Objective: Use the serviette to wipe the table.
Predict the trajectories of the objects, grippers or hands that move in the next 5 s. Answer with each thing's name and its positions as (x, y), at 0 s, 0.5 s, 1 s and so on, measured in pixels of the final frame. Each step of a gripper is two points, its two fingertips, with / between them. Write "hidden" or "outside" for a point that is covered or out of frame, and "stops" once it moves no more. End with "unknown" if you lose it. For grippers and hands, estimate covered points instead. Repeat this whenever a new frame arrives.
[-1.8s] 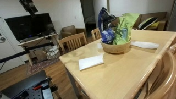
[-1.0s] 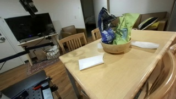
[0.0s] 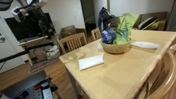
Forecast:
gripper: (53, 35)/(50, 36) (63, 46)/(61, 47) (69, 51)/(66, 52) (69, 51)/(66, 52) (77, 56)/(74, 56) (84, 66)/(81, 64) (89, 69)/(86, 66) (91, 68)/(87, 65) (90, 67)/(88, 65) (89, 66)/(89, 66) (88, 62)/(88, 62)

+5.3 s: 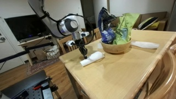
white paper serviette: (93, 59) (91, 60) (91, 60) (91, 60) (91, 60) (91, 59) (91, 59) (93, 54) (95, 53) (95, 54) (98, 56)
gripper: (86, 58)/(86, 58) (86, 57)/(84, 57) (89, 60)/(85, 58) (92, 63)/(88, 60) (94, 65)/(90, 63) (93, 65)/(92, 64) (91, 62)/(91, 62) (90, 54)/(90, 54) (92, 53)/(92, 52) (92, 53)/(92, 53) (94, 57)/(94, 57)

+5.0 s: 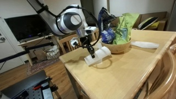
white paper serviette: (98, 56) (99, 59) (99, 60) (98, 61) (97, 61) (97, 61) (96, 61) (94, 60) (92, 60) (87, 59) (87, 60)
gripper: (94, 57)/(94, 57) (96, 61)/(96, 61) (96, 64)/(96, 64) (96, 64)/(96, 64) (93, 65)/(93, 65) (92, 65)/(92, 65) (92, 65)/(92, 65) (92, 66)/(92, 66) (89, 64)/(89, 65) (86, 64)/(86, 64) (84, 64)/(84, 64)

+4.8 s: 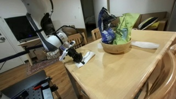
white paper serviette: (85, 59) (89, 61) (95, 64) (103, 68) (112, 74) (120, 81) (114, 76) (103, 65) (94, 61) (86, 59) (86, 60)
gripper: (84, 64)/(84, 64) (88, 64)/(88, 64) (99, 68)/(99, 68) (106, 72)/(106, 72) (116, 81)/(116, 81) (125, 92)/(124, 92) (121, 87)/(121, 87) (105, 71)/(105, 71) (95, 64)/(95, 64) (88, 62)/(88, 62) (86, 61)/(86, 61)

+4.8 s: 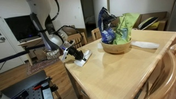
white paper serviette: (83, 58) (91, 62) (99, 66) (106, 71) (111, 74) (106, 69) (98, 63) (97, 62) stops
gripper: (86, 61)/(86, 61) (91, 62)/(90, 62) (101, 68)/(101, 68) (110, 77)/(110, 77) (115, 83)/(114, 83) (109, 76)/(109, 76) (99, 68)/(99, 68) (99, 67)/(98, 67) (100, 63)/(96, 63) (99, 55)/(93, 54) (97, 49)/(91, 46)

